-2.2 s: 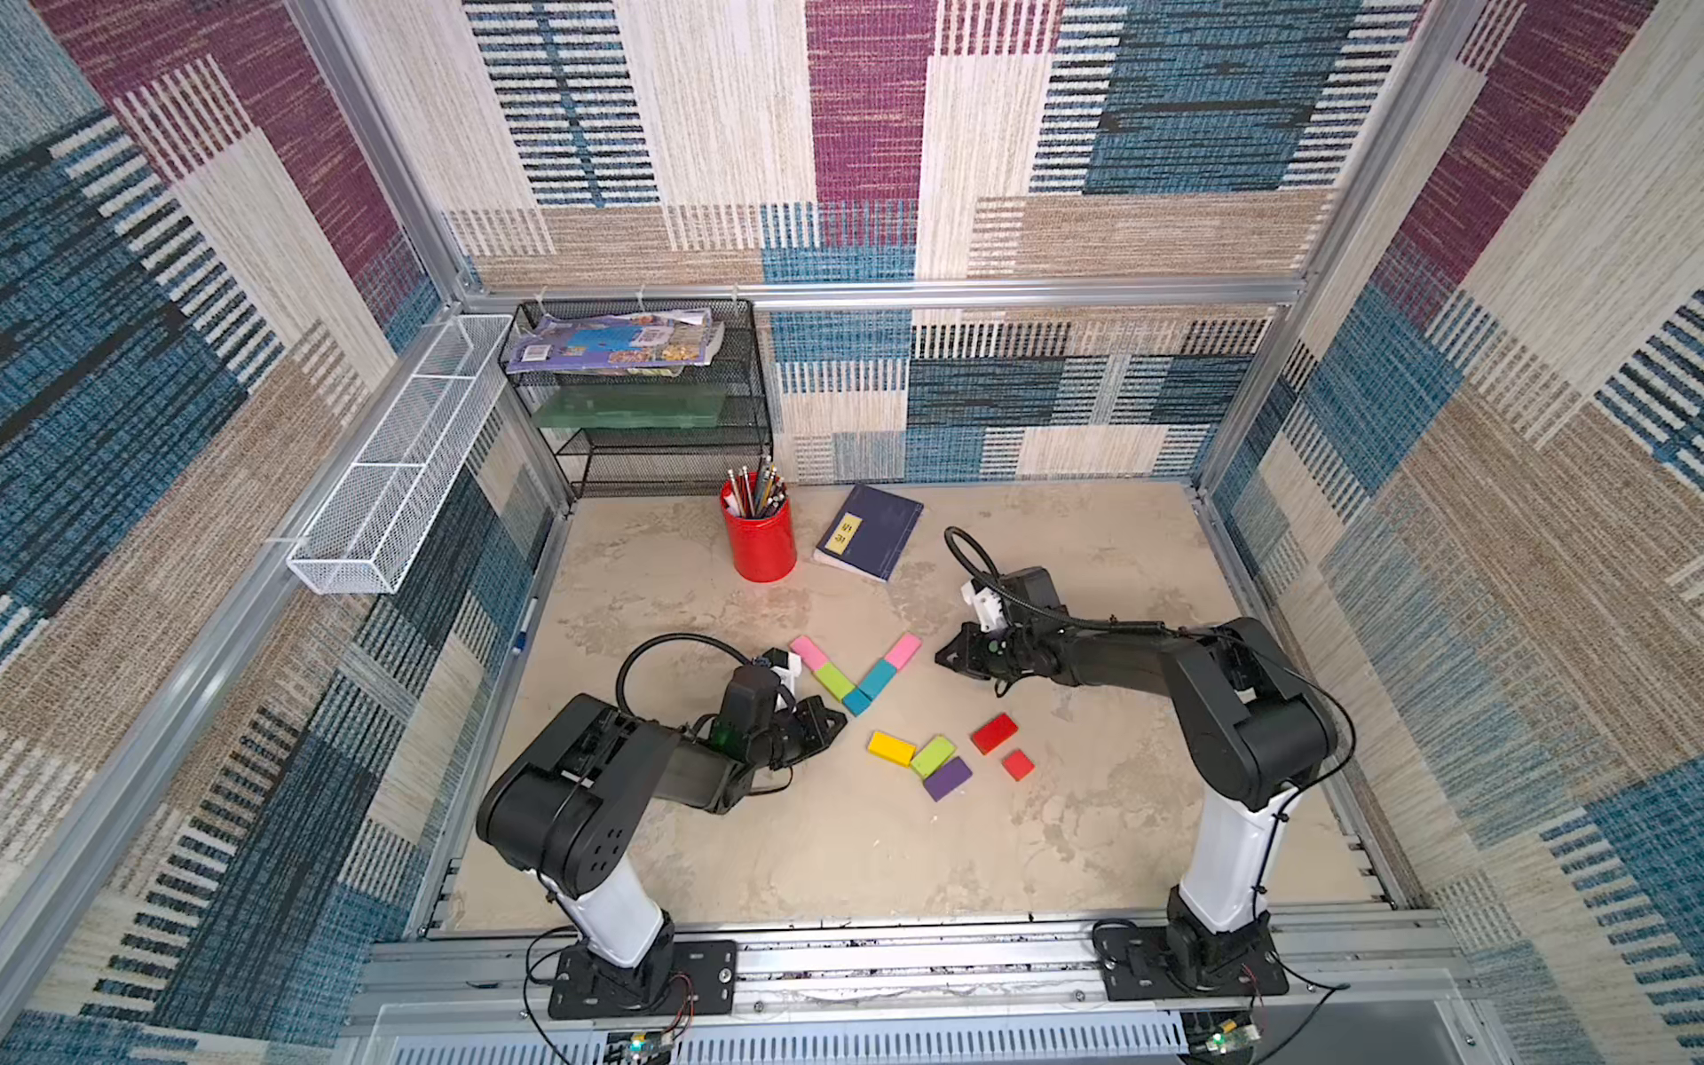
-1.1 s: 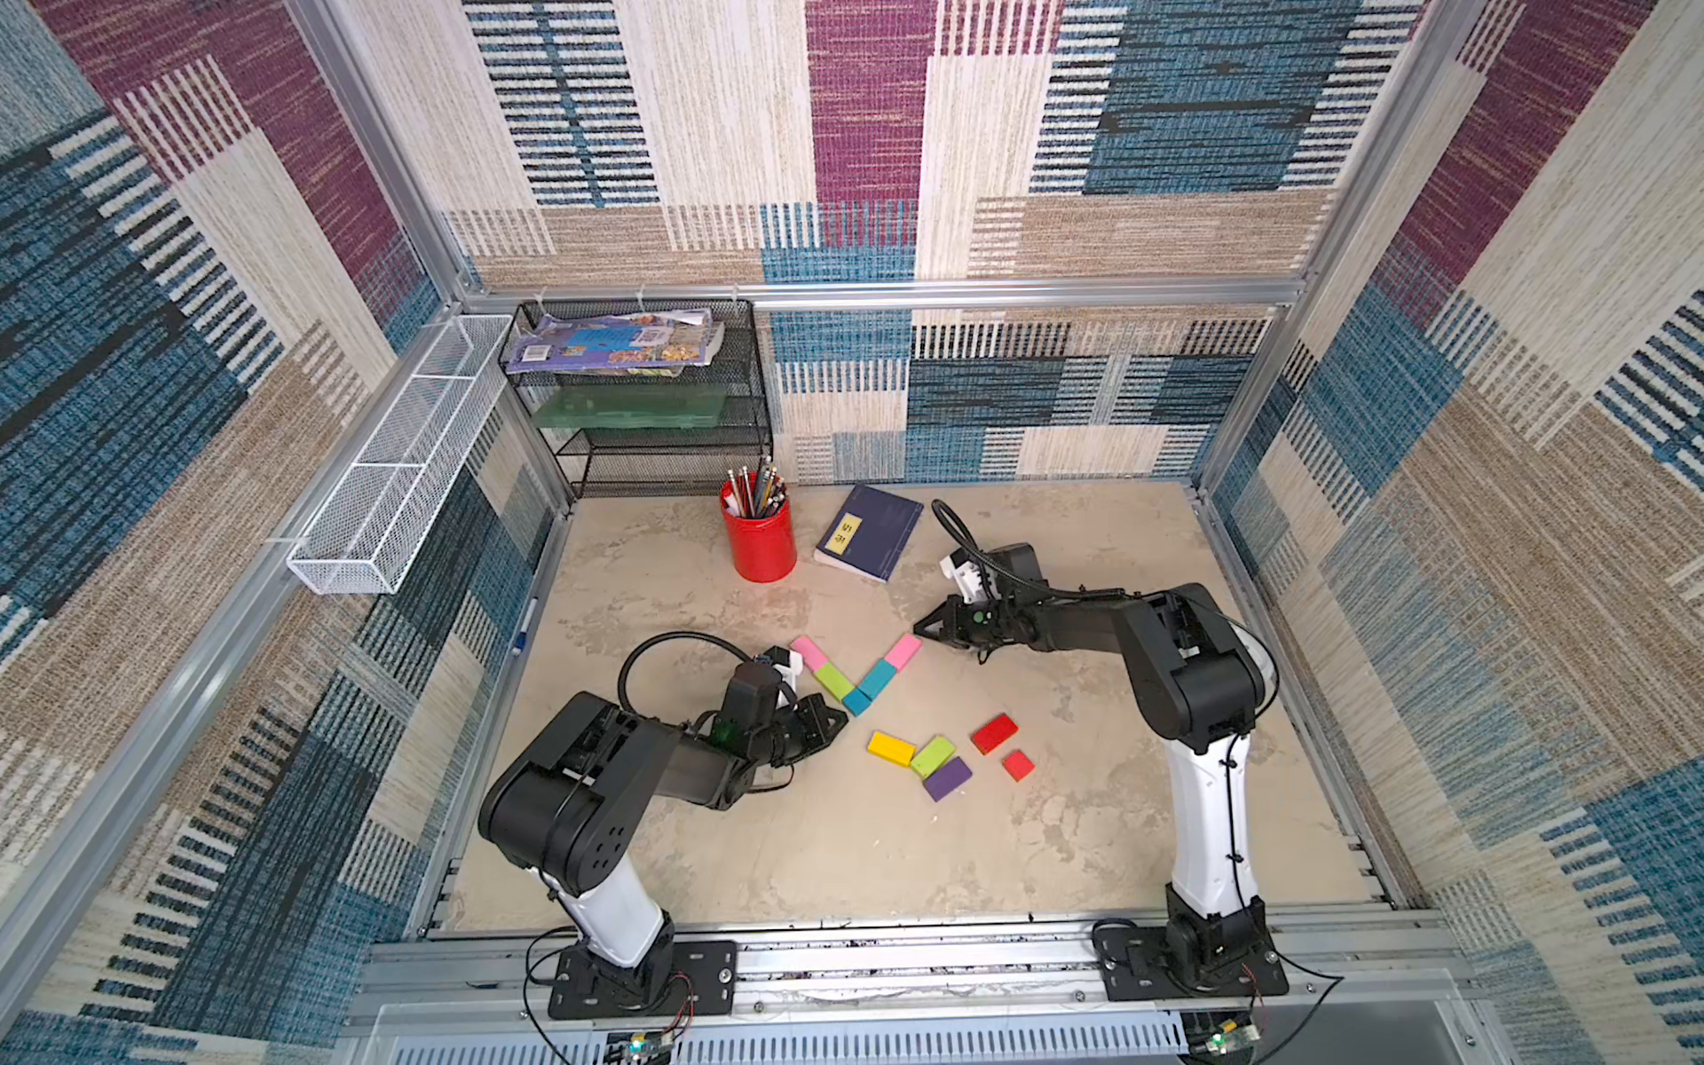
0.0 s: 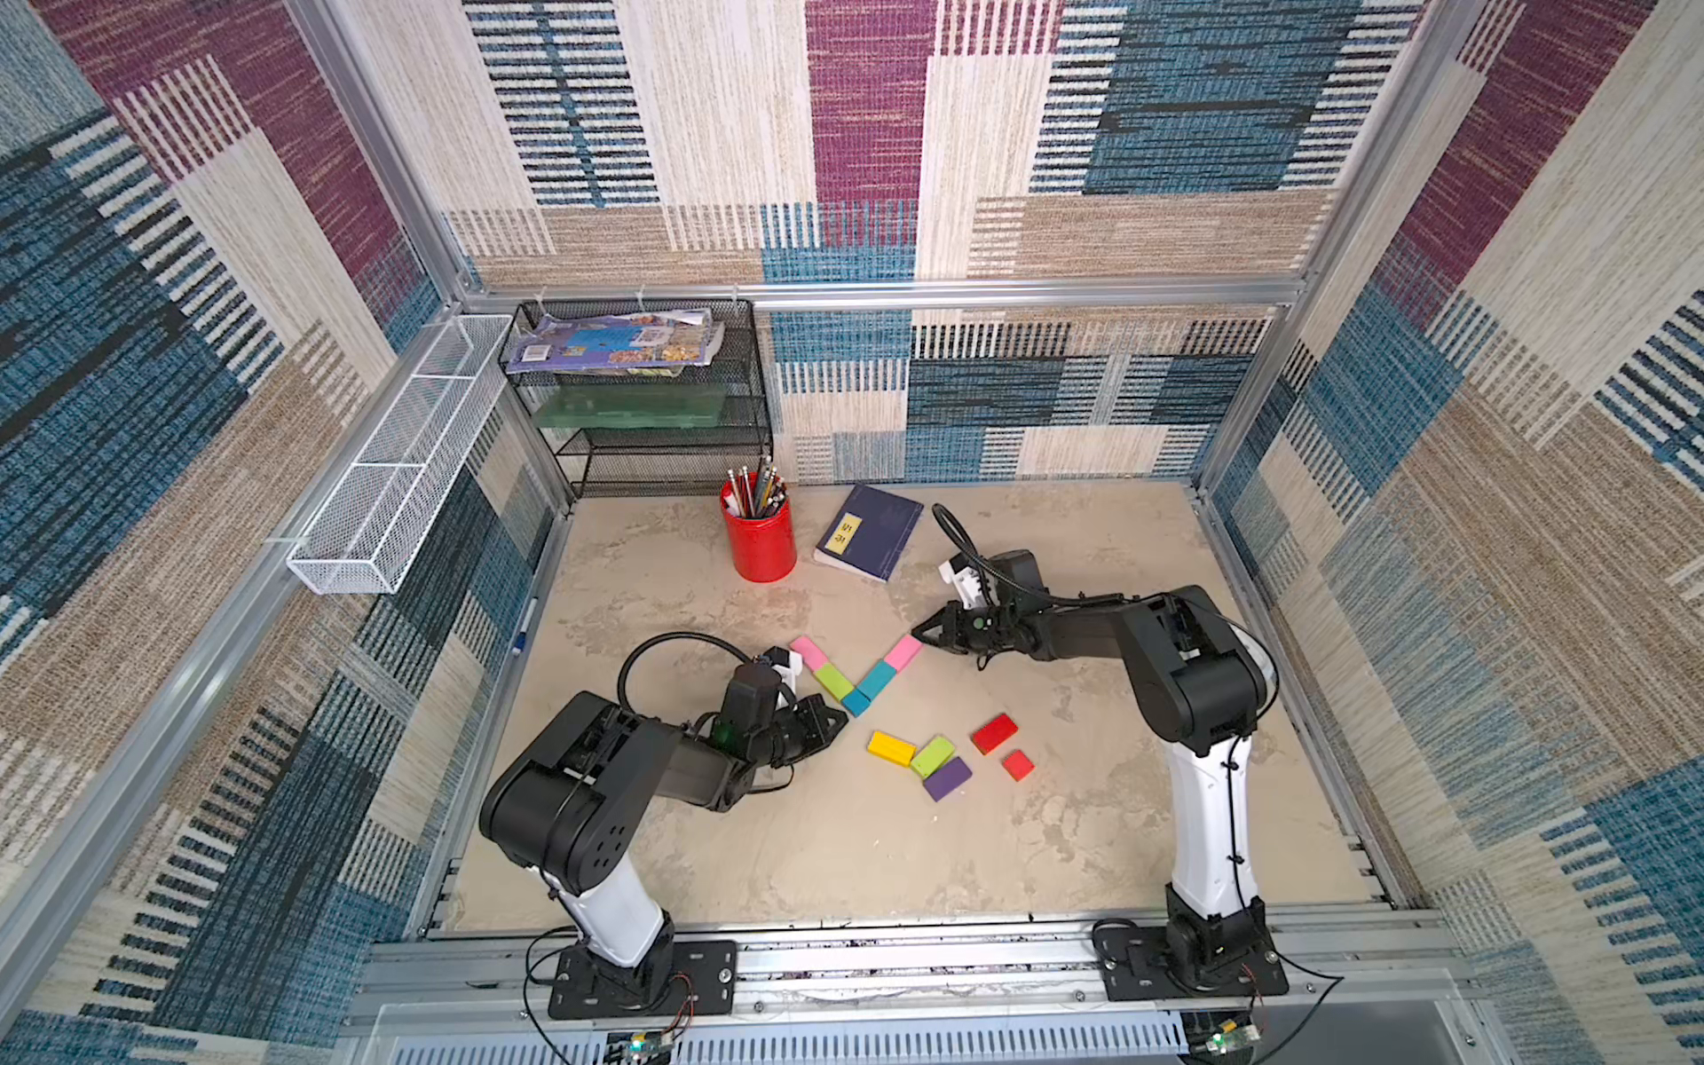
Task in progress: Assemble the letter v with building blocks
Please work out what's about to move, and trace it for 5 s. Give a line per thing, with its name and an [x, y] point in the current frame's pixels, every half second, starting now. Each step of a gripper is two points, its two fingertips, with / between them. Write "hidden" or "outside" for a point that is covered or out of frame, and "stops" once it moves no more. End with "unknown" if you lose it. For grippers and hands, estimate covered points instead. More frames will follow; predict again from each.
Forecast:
long red block: [993, 732] [993, 732] [993, 732] [993, 732] [993, 732] hidden hidden hidden [1003, 677] [979, 650] [977, 652]
robot's left gripper: [843, 723]/[844, 722] [842, 724]/[843, 723] [823, 732]/[852, 719] [814, 728]/[857, 718] [813, 739]/[855, 729] [816, 748]/[859, 738] [819, 751]/[862, 742] [821, 751]/[864, 742] [825, 751]/[869, 743] [864, 727]/[906, 722] [940, 675]/[943, 675]
robot's right gripper: [914, 635]/[915, 635] [920, 635]/[921, 636] [938, 638]/[987, 642] [967, 686]/[1024, 690] [967, 714]/[1028, 706] [964, 730]/[1019, 714] [968, 734]/[1008, 719] [978, 727]/[1015, 717] [977, 653]/[1013, 658] [966, 644]/[1005, 656] [978, 614]/[979, 615]

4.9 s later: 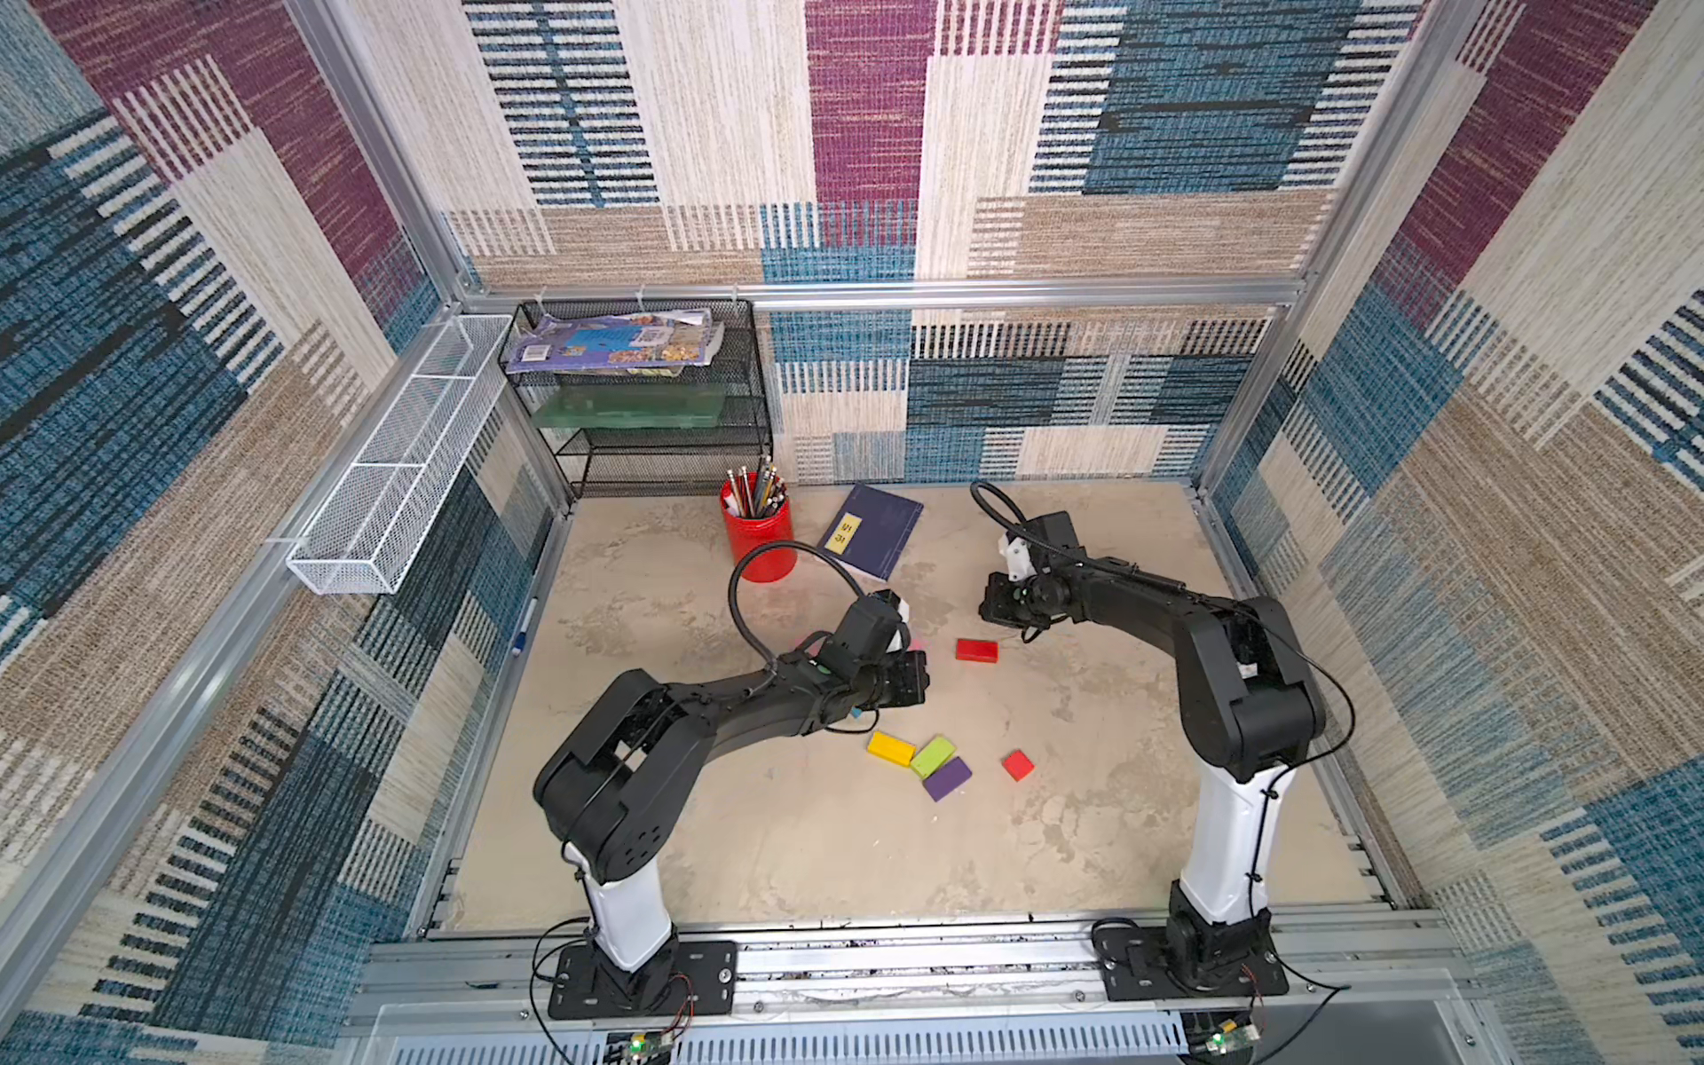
robot's left gripper: [929, 680]/[930, 680] [943, 686]/[944, 686] [949, 694]/[950, 694] [927, 697]/[930, 697] [822, 719]/[877, 721] [803, 728]/[858, 727] [800, 731]/[856, 730] [797, 732]/[853, 730] [797, 732]/[854, 731] [798, 731]/[853, 730] [855, 724]/[906, 729]
robot's right gripper: [981, 609]/[981, 609] [976, 649]/[976, 649] [979, 658]/[980, 659] [976, 663]/[1012, 663] [922, 774]/[982, 754] [921, 783]/[983, 756] [917, 794]/[972, 760] [911, 789]/[958, 760] [914, 792]/[953, 768] [927, 798]/[961, 776] [1014, 696]/[1054, 697]

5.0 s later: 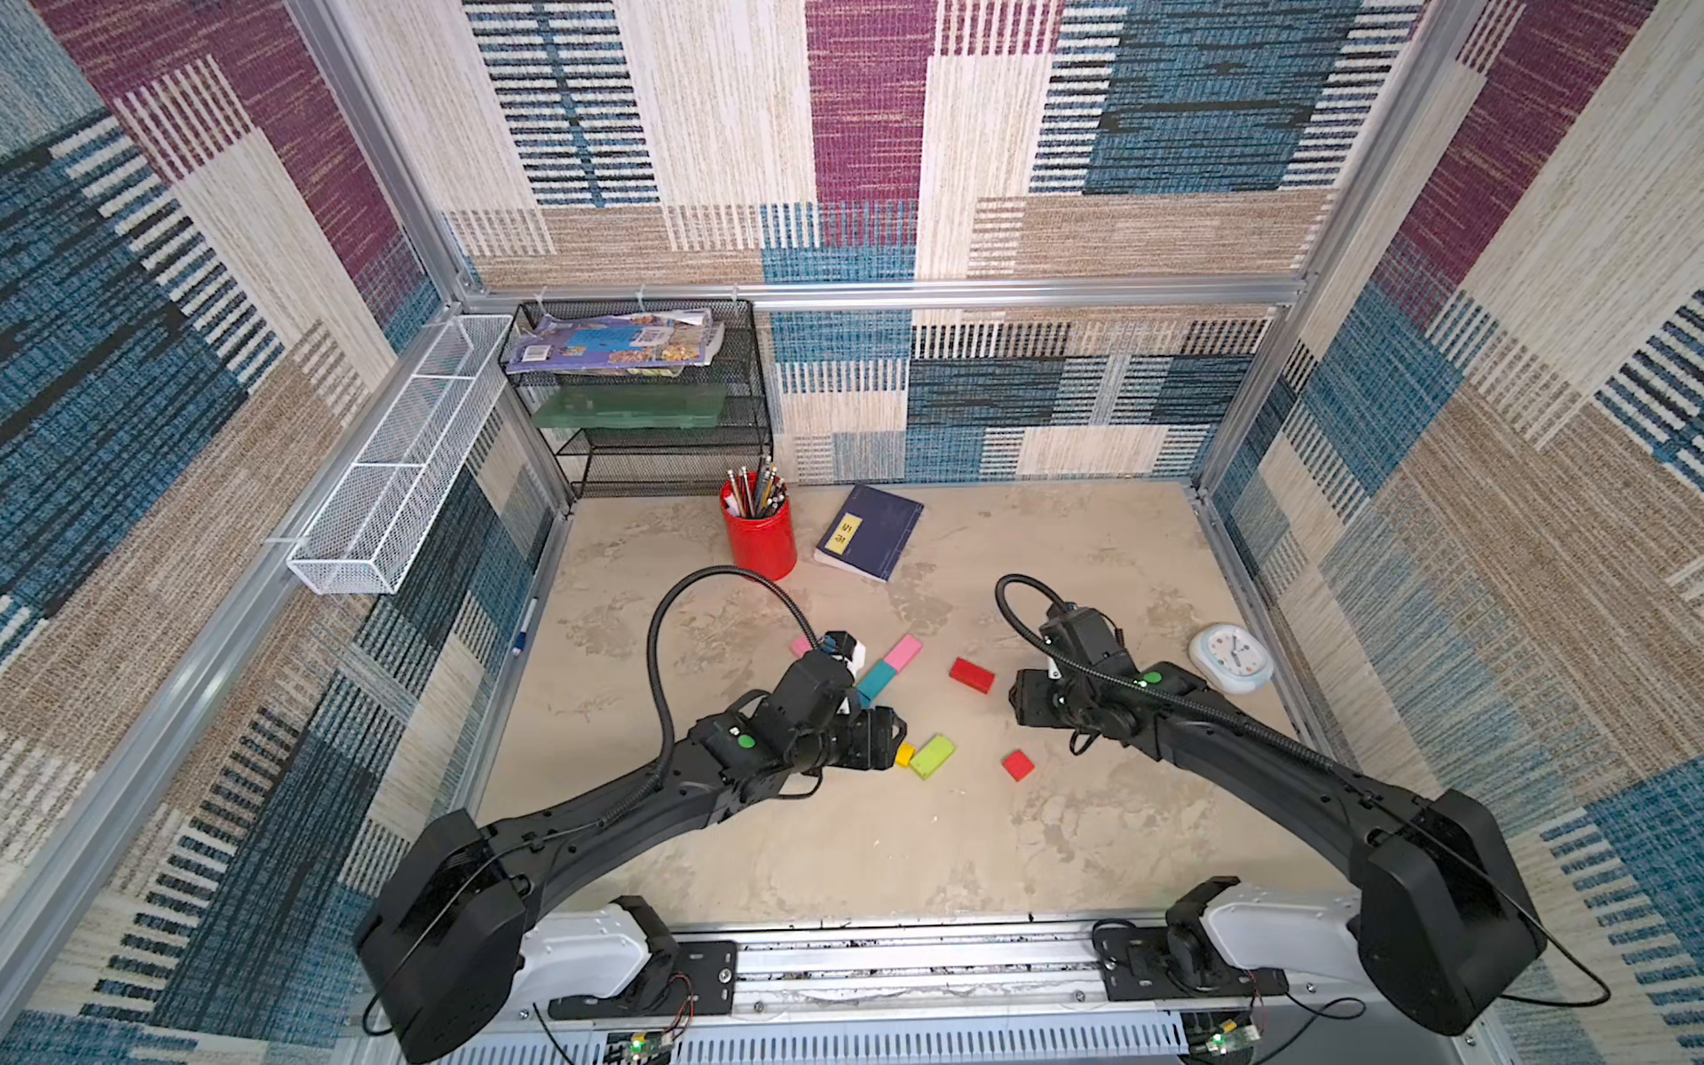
robot's left gripper: [855, 724]/[906, 729] [916, 723]/[966, 736] [927, 742]/[974, 755] [937, 734]/[984, 745] [955, 723]/[967, 724] [964, 711]/[965, 711] [962, 707]/[963, 707] [966, 712]/[967, 712] [968, 709]/[969, 709] [940, 700]/[941, 701] [834, 714]/[890, 719]
robot's right gripper: [1014, 696]/[1054, 697] [1015, 699]/[1053, 706] [1015, 683]/[1052, 691] [1021, 659]/[1075, 680] [1081, 680]/[1093, 687] [1058, 690]/[1058, 691] [1043, 700]/[1044, 701] [1034, 702]/[1035, 702] [1032, 702]/[1033, 702] [1014, 686]/[1038, 691] [990, 730]/[1041, 729]

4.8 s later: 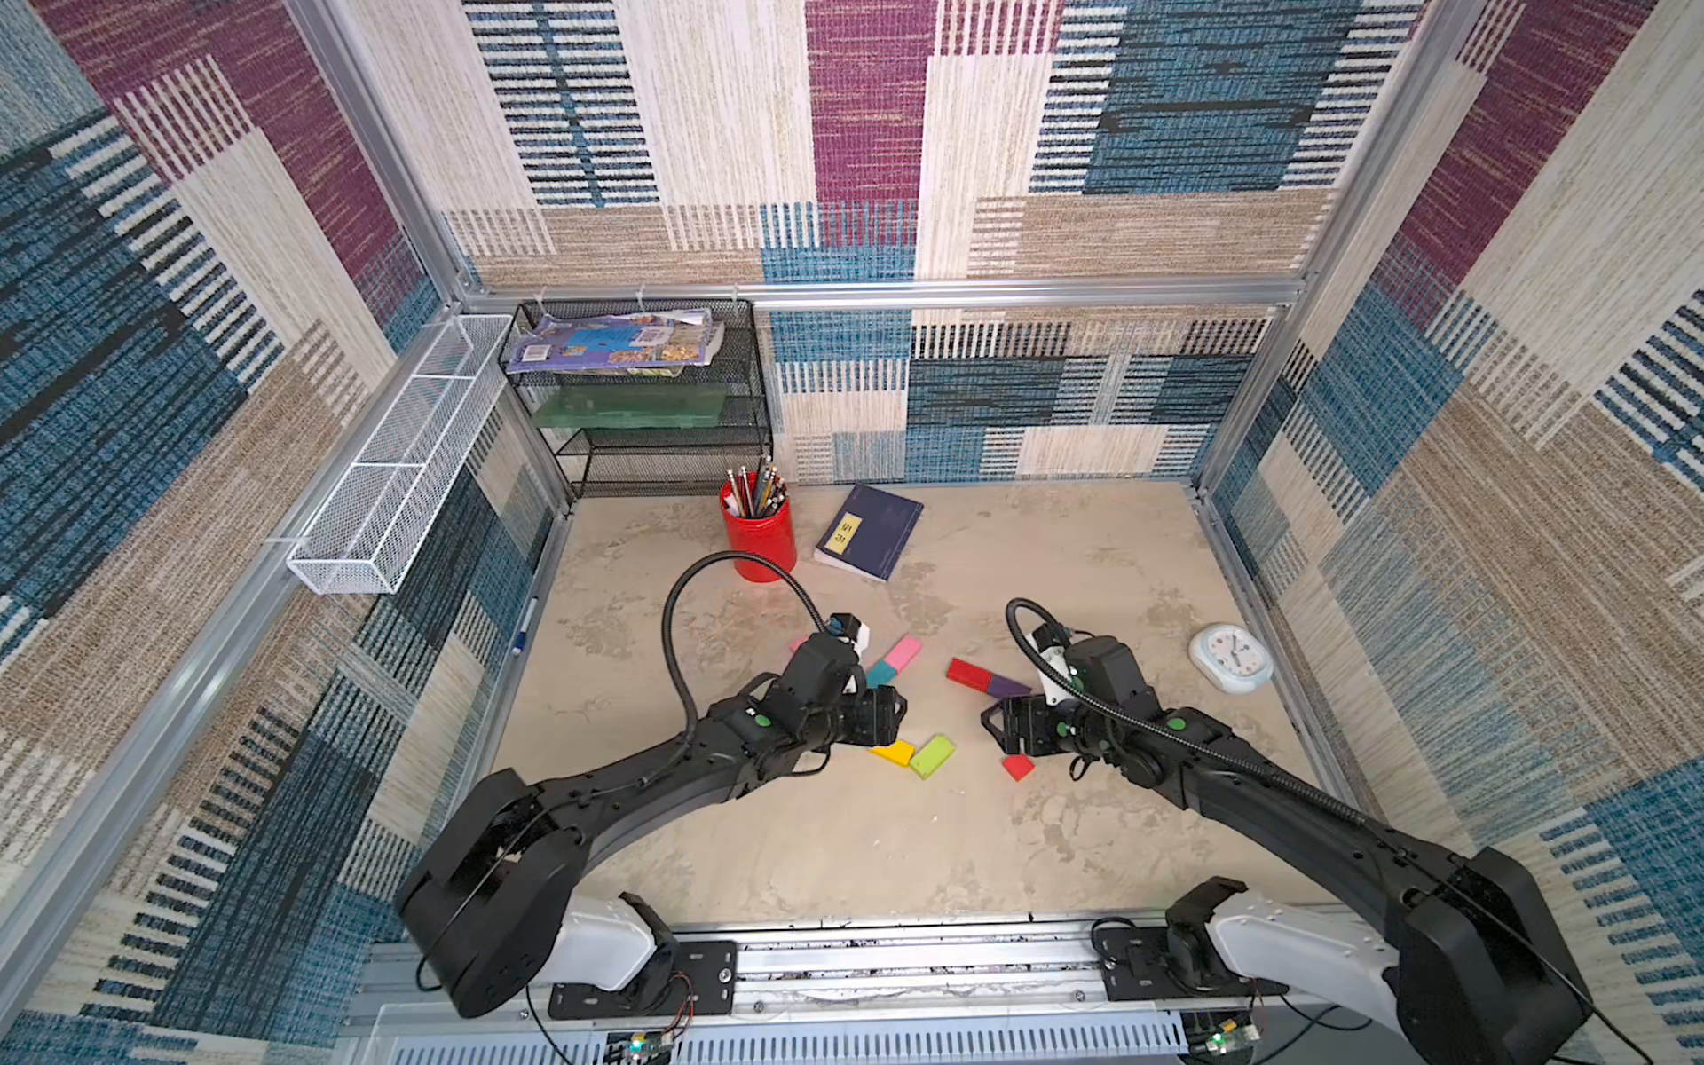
small red cube: [1017, 764] [1017, 764] hidden hidden hidden hidden hidden [1052, 703] stops
robot's left gripper: [859, 702]/[906, 707] [842, 720]/[896, 725] [855, 720]/[906, 725] [858, 720]/[909, 726] [904, 720]/[949, 727] [929, 725]/[968, 728] [936, 725]/[973, 727] [947, 721]/[966, 721] [957, 718]/[959, 718] stops
robot's right gripper: [983, 718]/[1030, 713] [995, 757]/[1046, 759] [995, 763]/[1037, 762] [1004, 771]/[1025, 770] [1051, 699]/[1072, 703] [1048, 702]/[1068, 706] [1036, 686]/[1069, 696] [1080, 686]/[1081, 686] [1068, 708]/[1070, 709] [1054, 706]/[1055, 706] [1050, 707]/[1051, 707]

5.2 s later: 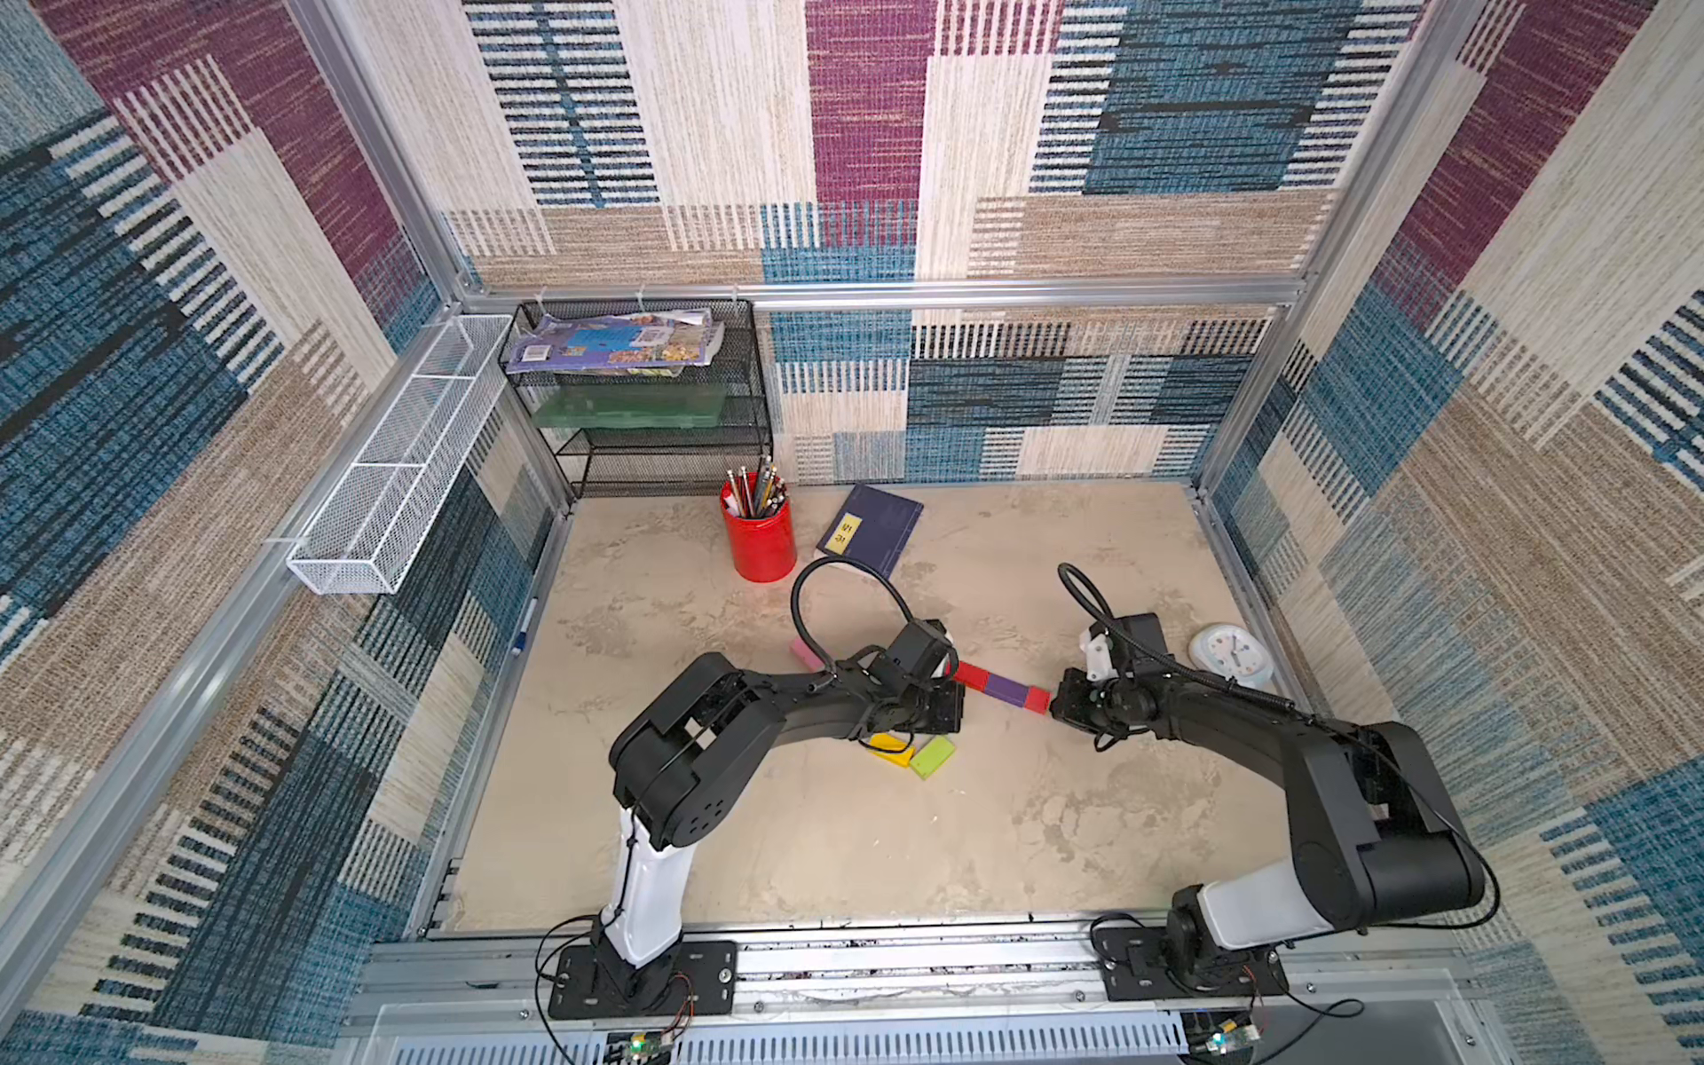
robot's left gripper: [959, 714]/[961, 714] [956, 720]/[957, 720] [959, 722]/[960, 722] [958, 723]/[960, 723] [959, 722]/[960, 722] [889, 709]/[926, 717] [779, 715]/[827, 714] [771, 732]/[818, 727] stops
robot's right gripper: [1053, 706]/[1054, 706] [1055, 683]/[1056, 683] [1039, 678]/[1040, 678] [1039, 682]/[1039, 682] [1042, 680]/[1043, 681] [978, 688]/[1025, 681] [922, 758]/[970, 729] [903, 779]/[947, 743] [904, 771]/[949, 736] [905, 771]/[939, 745] [916, 775]/[949, 750]

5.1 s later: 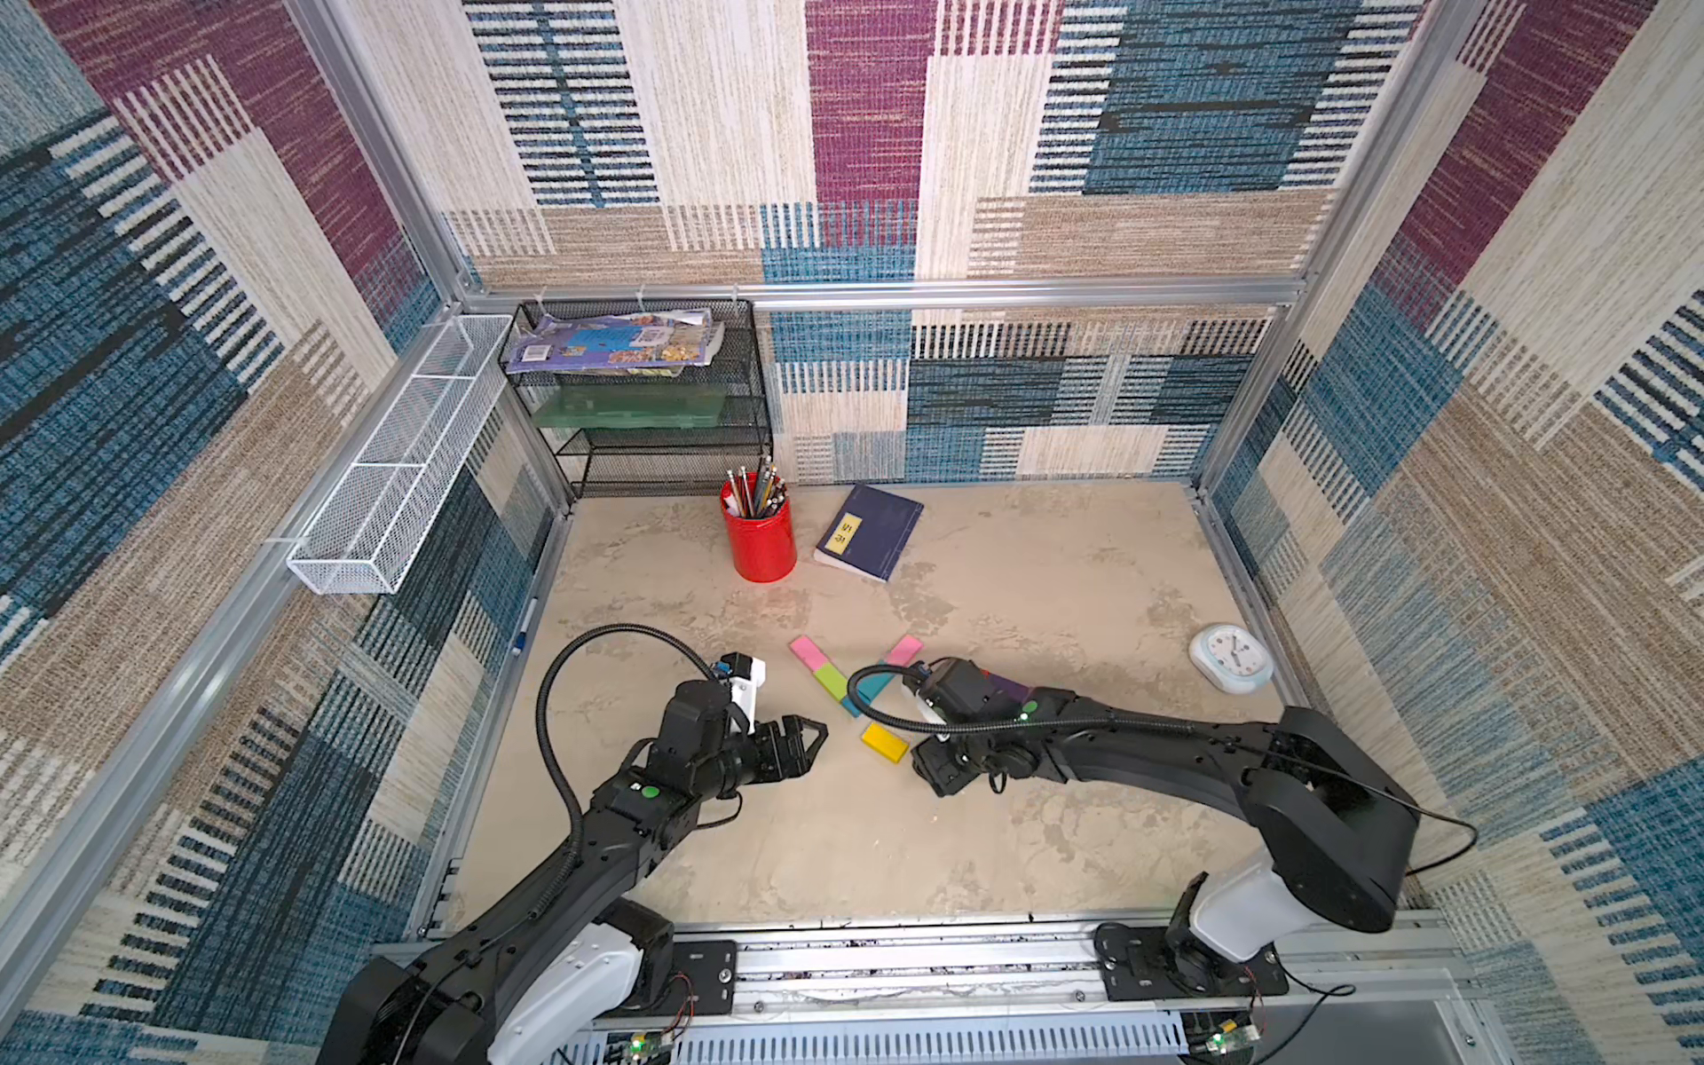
robot's left gripper: [781, 736]/[825, 730] [874, 707]/[914, 713] [926, 710]/[965, 720] [933, 700]/[974, 710] [957, 672]/[992, 682] [1030, 636]/[1037, 638] [1055, 647]/[1056, 647] [1056, 659]/[1057, 660] stops
robot's right gripper: [919, 764]/[952, 740] [1029, 622]/[1070, 614] [1047, 658]/[1085, 644] [1047, 670]/[1085, 655] [1071, 634]/[1122, 634] [1102, 668]/[1104, 669] [1095, 667]/[1096, 668] [1082, 657]/[1083, 658] [1111, 671]/[1112, 671] [1083, 674]/[1083, 675] [1069, 665]/[1070, 666]

